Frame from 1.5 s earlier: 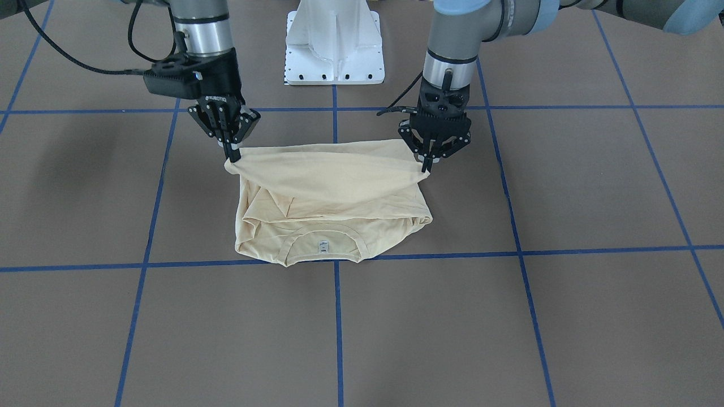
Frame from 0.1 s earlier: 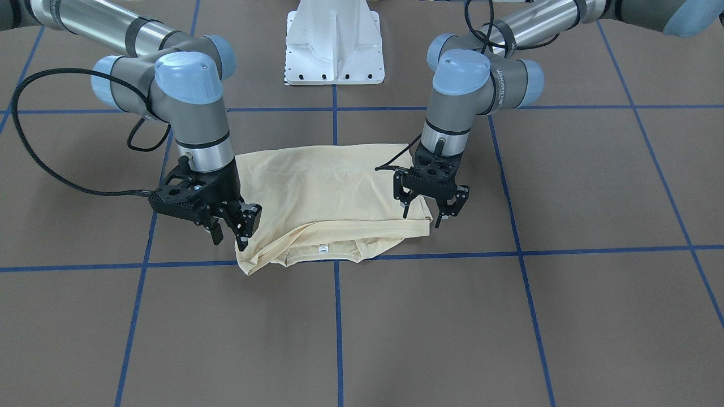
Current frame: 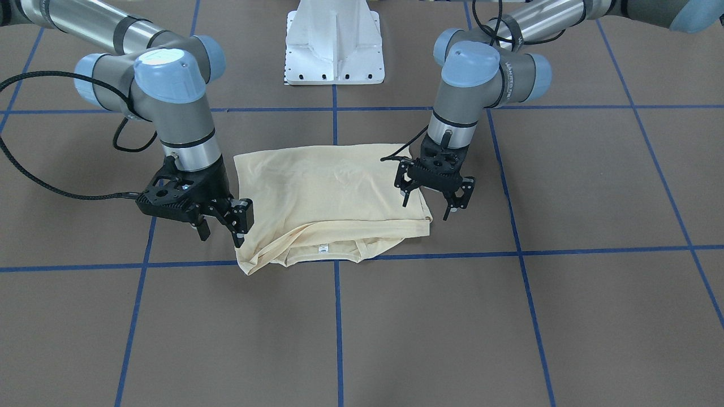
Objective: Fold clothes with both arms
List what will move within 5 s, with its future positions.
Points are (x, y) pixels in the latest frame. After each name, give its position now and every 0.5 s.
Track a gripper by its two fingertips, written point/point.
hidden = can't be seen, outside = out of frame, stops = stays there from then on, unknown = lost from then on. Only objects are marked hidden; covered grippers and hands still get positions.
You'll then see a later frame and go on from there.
cream T-shirt: (328, 202) (328, 202) (328, 202) (328, 202) (328, 202) (345, 217) (370, 240) (396, 262) (404, 269) stops
robot's left gripper: (441, 217)/(409, 206) (438, 175)/(402, 161) (418, 154)/(386, 142) (412, 153)/(388, 144) (404, 151)/(393, 147) (409, 162)/(409, 161) (464, 233)/(463, 233) (477, 335)/(476, 334) (494, 353)/(467, 341) (516, 326)/(470, 304) (523, 313)/(478, 291)
robot's right gripper: (238, 244)/(210, 239) (219, 228)/(176, 224) (217, 228)/(175, 223) (218, 228)/(176, 223) (218, 228)/(176, 223) (218, 228)/(175, 224) (219, 229)/(176, 224) (219, 229)/(177, 224) (229, 231)/(187, 225) (291, 245)/(254, 231) (362, 235)/(322, 223)

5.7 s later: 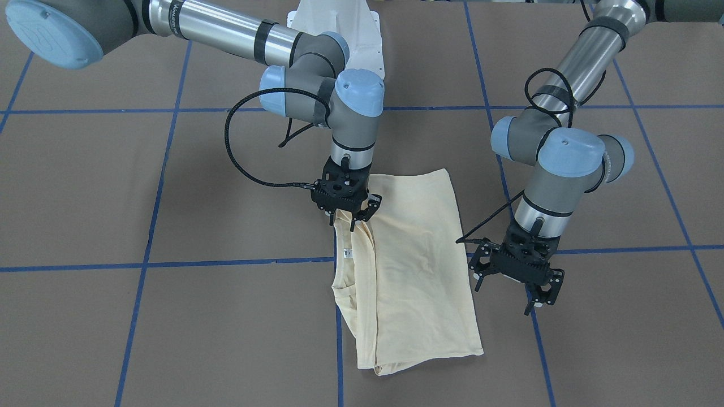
cream T-shirt: (404, 269) (404, 269) (404, 269) (384, 254) (361, 235) (340, 219) stops
robot's right gripper: (353, 228)/(334, 223) (342, 228)/(328, 224) (345, 221)/(332, 217) (335, 214)/(334, 214) (285, 175)/(284, 175) (281, 162)/(272, 161) (305, 181)/(272, 178) (321, 188)/(293, 192) (317, 184)/(296, 189) (309, 186)/(297, 189) (291, 193)/(291, 193)

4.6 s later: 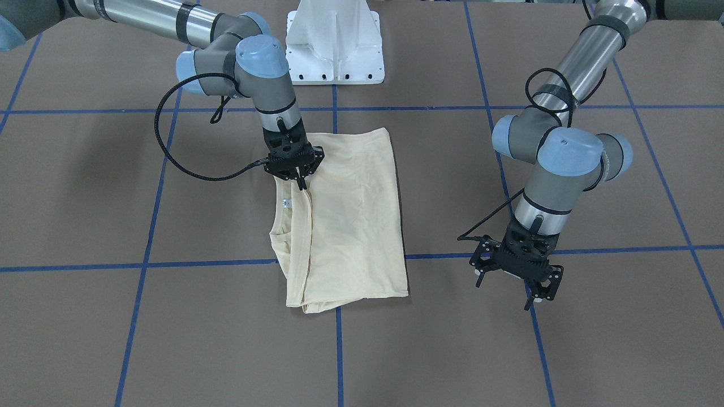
robot's left gripper: (524, 306)/(480, 285) (523, 305)/(479, 284) (519, 303)/(475, 283) (506, 286)/(464, 266) (449, 204)/(413, 186) (409, 157)/(377, 145) (387, 139)/(366, 132) (388, 139)/(370, 133) (387, 139)/(369, 134) (381, 140)/(373, 138) (377, 139)/(376, 139)
robot's right gripper: (306, 187)/(300, 189) (281, 193)/(281, 193) (252, 189)/(245, 189) (265, 189)/(230, 188) (244, 172)/(205, 172) (233, 166)/(194, 166) (234, 165)/(195, 165) (235, 165)/(196, 165) (235, 165)/(196, 165) (237, 165)/(198, 165) (257, 157)/(220, 157)

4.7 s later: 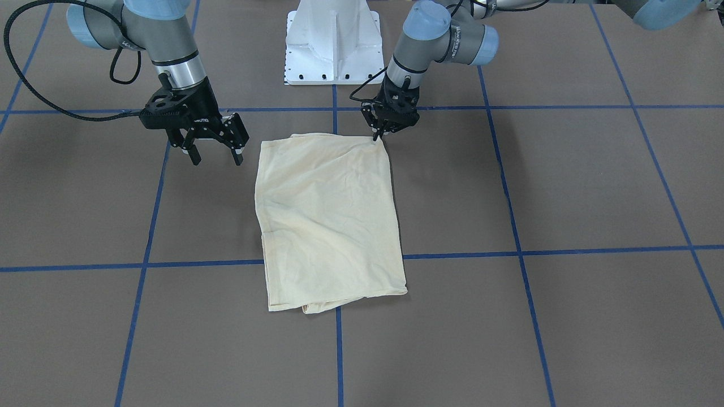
cream T-shirt: (330, 220) (330, 220) (330, 220) (330, 220) (330, 220) (330, 220) (330, 220) (330, 220) (330, 220) (330, 205) (330, 180)
robot's left gripper: (377, 139)/(376, 139) (377, 139)/(376, 139) (376, 138)/(375, 138) (376, 138)/(375, 138) (376, 138)/(375, 137) (376, 138)/(375, 137) (376, 137)/(375, 137) (375, 136)/(374, 136) (375, 136)/(374, 135) (374, 134)/(373, 134) (371, 109)/(370, 109)
robot's right gripper: (240, 164)/(201, 164) (281, 147)/(245, 146) (312, 140)/(275, 137) (311, 146)/(276, 142) (312, 146)/(277, 142) (317, 146)/(283, 141) (316, 147)/(285, 142) (308, 150)/(294, 147) (302, 148)/(301, 148) (304, 145)/(302, 145) (309, 121)/(307, 120)

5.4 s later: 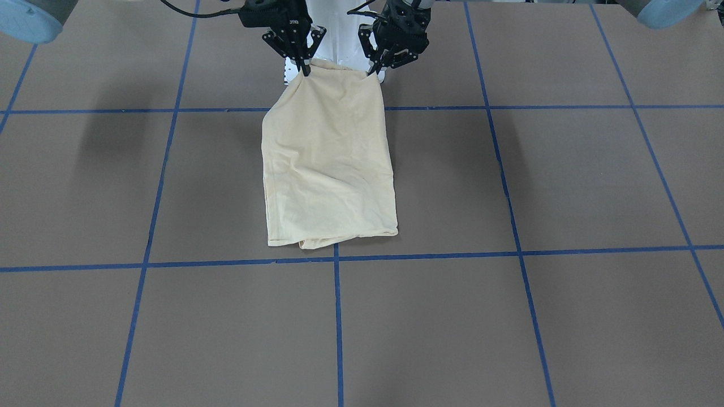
cream T-shirt: (330, 159) (328, 166) (326, 178) (327, 195) (328, 199) stops
robot's left gripper: (373, 77)/(372, 77) (376, 86)/(375, 86) (378, 134)/(376, 134) (386, 186)/(384, 185) (395, 210)/(385, 207) (427, 223)/(391, 206) (464, 236)/(424, 216) (587, 247)/(539, 222) outside/(684, 209) outside outside
robot's right gripper: (306, 76)/(305, 76) (300, 81)/(299, 81) (293, 134)/(291, 134) (297, 183)/(295, 182) (305, 222)/(302, 221) (328, 222)/(293, 215) (317, 220)/(275, 213) (182, 212)/(129, 208) outside outside outside

